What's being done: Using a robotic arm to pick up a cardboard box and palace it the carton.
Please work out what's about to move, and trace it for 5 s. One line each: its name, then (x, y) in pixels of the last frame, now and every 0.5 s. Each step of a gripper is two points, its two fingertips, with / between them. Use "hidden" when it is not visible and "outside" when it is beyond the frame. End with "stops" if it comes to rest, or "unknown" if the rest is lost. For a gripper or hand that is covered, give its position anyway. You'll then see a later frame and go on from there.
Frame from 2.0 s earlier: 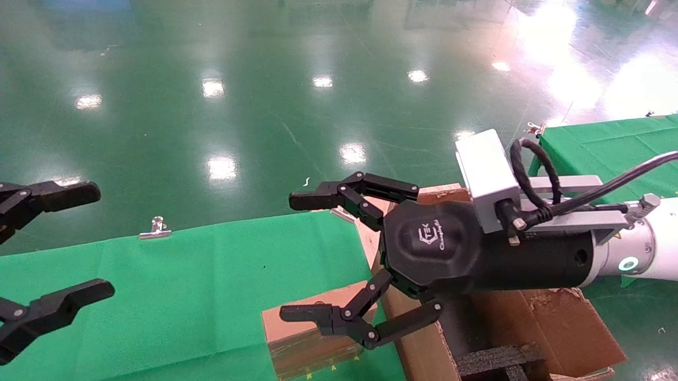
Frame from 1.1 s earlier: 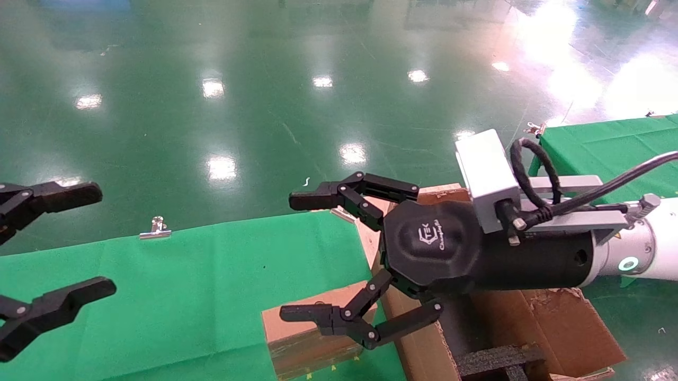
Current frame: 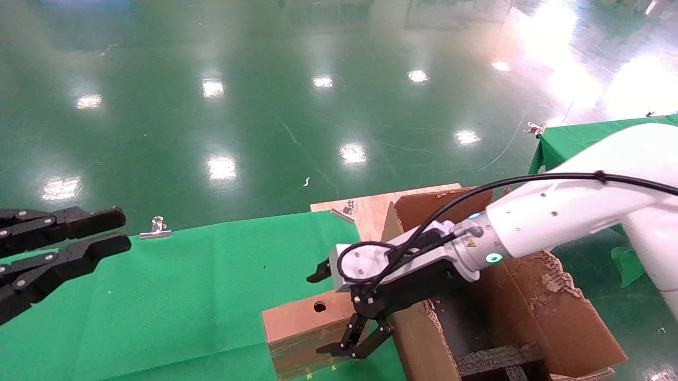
small cardboard box with hole: (319, 331) (319, 331) (319, 331) (319, 331) (323, 302) (330, 252) (338, 203) (432, 204) (527, 223) (531, 246) (525, 252)
robot's left gripper: (41, 255)/(35, 227) (41, 244)/(40, 237) (41, 244)/(39, 236) (40, 257)/(34, 226) (30, 282)/(18, 211) (21, 295)/(7, 205) stops
robot's right gripper: (323, 344)/(314, 288) (339, 338)/(324, 289) (342, 336)/(326, 288) (338, 333)/(325, 294) (332, 322)/(325, 301) (326, 254)/(323, 241) (350, 180)/(349, 168) (455, 161)/(456, 151) (540, 209)/(542, 200) (552, 226)/(555, 218) (533, 236)/(537, 230)

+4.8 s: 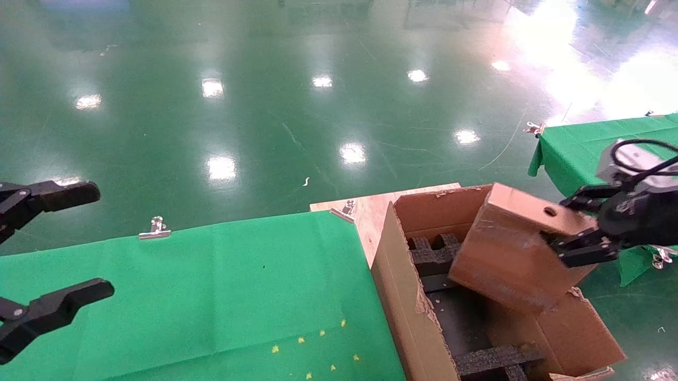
small cardboard box with hole: (522, 248) (528, 258) (533, 264) (538, 262) (538, 261) (528, 275) (515, 284) (510, 290) (507, 298) (504, 304) (504, 306)
robot's right gripper: (539, 231)/(542, 223) (534, 243)/(539, 238) (546, 246)/(552, 243) (550, 242)/(556, 240) (551, 244)/(558, 242) (538, 256)/(545, 254) (523, 266)/(529, 264) (514, 279)/(520, 278) (508, 292)/(514, 291) (505, 301)/(511, 299) (503, 301)/(510, 300)

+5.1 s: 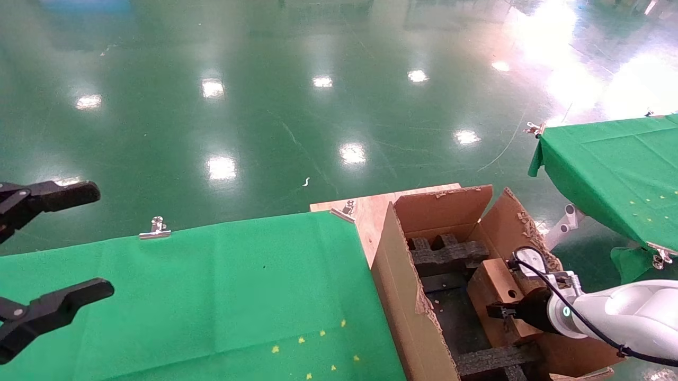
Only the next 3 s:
small cardboard box with hole: (504, 306) (500, 303) (492, 311) stops
robot's right gripper: (503, 300)/(511, 299) (499, 292)/(518, 288) (471, 235)/(502, 229) (444, 173)/(480, 166) (436, 182)/(472, 174) (399, 215)/(430, 201) (351, 248)/(376, 223)

